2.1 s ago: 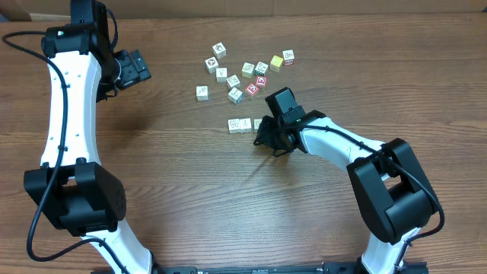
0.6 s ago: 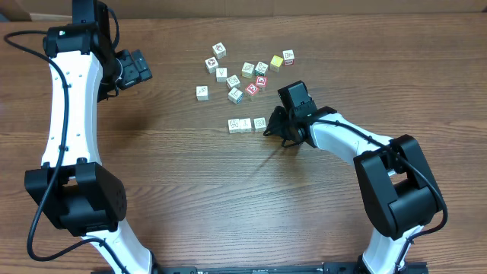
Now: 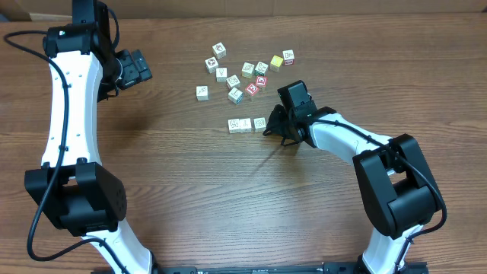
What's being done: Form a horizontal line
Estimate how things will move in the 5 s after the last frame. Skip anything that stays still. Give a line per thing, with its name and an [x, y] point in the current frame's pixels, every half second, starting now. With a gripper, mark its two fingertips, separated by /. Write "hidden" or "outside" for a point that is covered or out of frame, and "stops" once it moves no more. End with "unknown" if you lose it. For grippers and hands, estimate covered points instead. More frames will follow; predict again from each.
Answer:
robot's right gripper: [276, 124]/[276, 124] [274, 125]/[274, 125] [272, 126]/[272, 126] [269, 126]/[269, 126] [267, 125]/[267, 125] [267, 125]/[267, 125] [267, 123]/[267, 123] [267, 120]/[267, 120] [267, 120]/[267, 120] [266, 120]/[266, 120] [268, 124]/[268, 124]

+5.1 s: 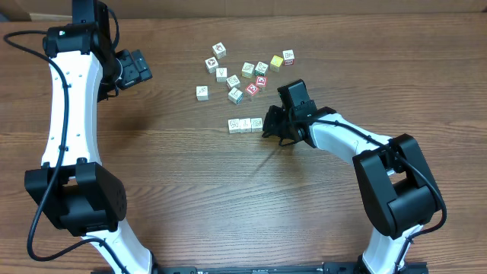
robot's right gripper: [268, 125]/[268, 125] [266, 126]/[266, 126] [266, 126]/[266, 126] [266, 127]/[266, 127] [268, 127]/[269, 127] [266, 122]/[277, 126] [269, 121]/[280, 125] [272, 120]/[283, 124] [270, 65]/[282, 71] [249, 55]/[268, 63] [249, 81]/[268, 87]

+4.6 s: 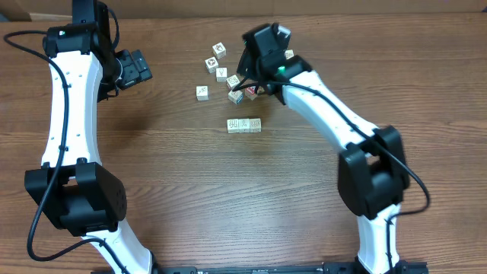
robot's right gripper: [246, 65]/[266, 72] [250, 82]/[269, 88] [252, 76]/[270, 81] [260, 72]/[278, 76] [259, 72]/[277, 76] [257, 73]/[274, 77] [257, 78]/[274, 82] [257, 78]/[272, 79] stops

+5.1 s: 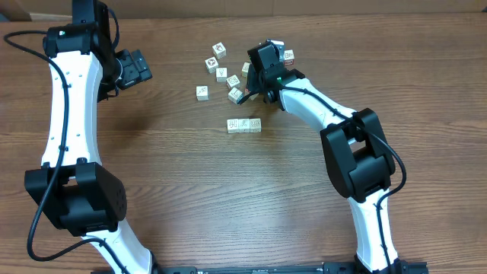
robot's right gripper: [255, 76]/[273, 78] [258, 80]/[271, 81] [260, 80]/[270, 81] [269, 74]/[281, 75] [258, 67]/[273, 68] [259, 80]/[274, 81] [262, 80]/[271, 81] [277, 89]/[284, 90] [278, 108]/[285, 109] [274, 113]/[284, 114] [270, 106]/[283, 107]

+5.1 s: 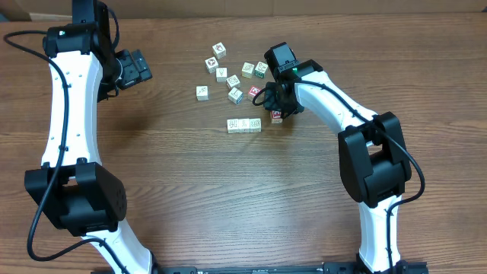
red-topped letter block: [276, 116] [276, 116] [275, 117] [274, 117] [273, 118] [272, 119] [271, 119] [271, 119] [269, 120] stops
robot's right gripper: [273, 104]/[286, 105] [279, 99]/[293, 100] [290, 104]/[296, 104] [285, 108]/[292, 108] [283, 113]/[290, 113] [282, 116]/[289, 116] [280, 102]/[287, 102] [277, 107]/[284, 108] [276, 107]/[283, 108] [274, 110]/[281, 110] [275, 113]/[282, 113]

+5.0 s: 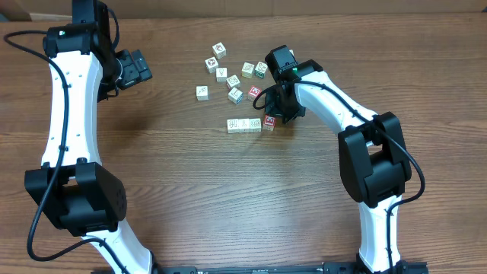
robot's right gripper: [275, 113]/[282, 113] [271, 111]/[278, 112] [271, 115]/[278, 116] [274, 106]/[282, 107] [289, 119]/[292, 119] [284, 121]/[287, 122] [280, 123]/[283, 123] [278, 122]/[281, 122] [279, 125]/[282, 125] stops

